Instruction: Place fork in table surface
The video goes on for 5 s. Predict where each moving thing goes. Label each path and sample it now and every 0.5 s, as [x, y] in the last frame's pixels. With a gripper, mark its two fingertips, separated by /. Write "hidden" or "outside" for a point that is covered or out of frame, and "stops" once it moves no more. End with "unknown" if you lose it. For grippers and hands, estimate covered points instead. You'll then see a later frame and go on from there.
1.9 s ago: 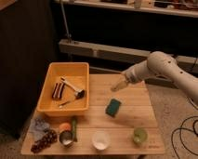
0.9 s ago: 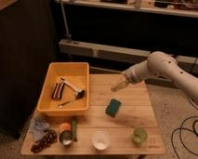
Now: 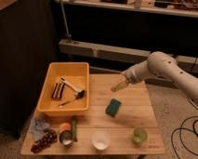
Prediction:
robot's right gripper: [113, 88]/[121, 73] [110, 83]/[116, 67] [95, 76]/[95, 58] [93, 75]/[91, 57] [81, 79]/[76, 59] [76, 85]/[69, 65] [76, 98]/[70, 81] [77, 104]/[71, 87] [77, 103]/[71, 86] [69, 97]/[62, 80] [68, 99]/[59, 85]

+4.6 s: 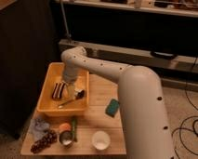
robot's right gripper: [69, 96]/[62, 80] [67, 101]/[58, 86] [66, 105]/[57, 92] [67, 106]/[58, 93] [67, 106]/[58, 93] [67, 106]/[58, 93] [67, 106]/[59, 93] [67, 104]/[58, 90] [67, 102]/[58, 89] [75, 105]/[66, 91] [73, 104]/[64, 91]

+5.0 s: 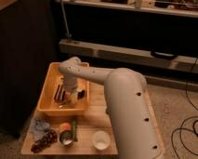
metal fork: [71, 101] [71, 101] [71, 101] [71, 101] [71, 99] [71, 93] [73, 79] [84, 70] [97, 76] [109, 85] [113, 91]
robot's right gripper: [73, 104]/[64, 91] [75, 106]/[66, 93] [73, 107]/[67, 97] [70, 102]/[68, 100] [70, 101]/[69, 101] [71, 93]/[70, 92] [71, 80]/[71, 79] [81, 71]/[80, 70] [97, 74]/[96, 73] [107, 85]/[106, 84] [114, 88]/[114, 87]

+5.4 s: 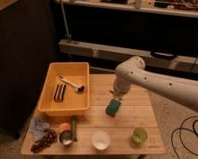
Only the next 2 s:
metal fork: [117, 96] [123, 104] [126, 111] [126, 114] [125, 115]
robot's right gripper: [115, 95]/[114, 94] [116, 107]/[116, 106] [120, 115]/[120, 106] [121, 122]/[121, 100] [121, 121]/[120, 99]

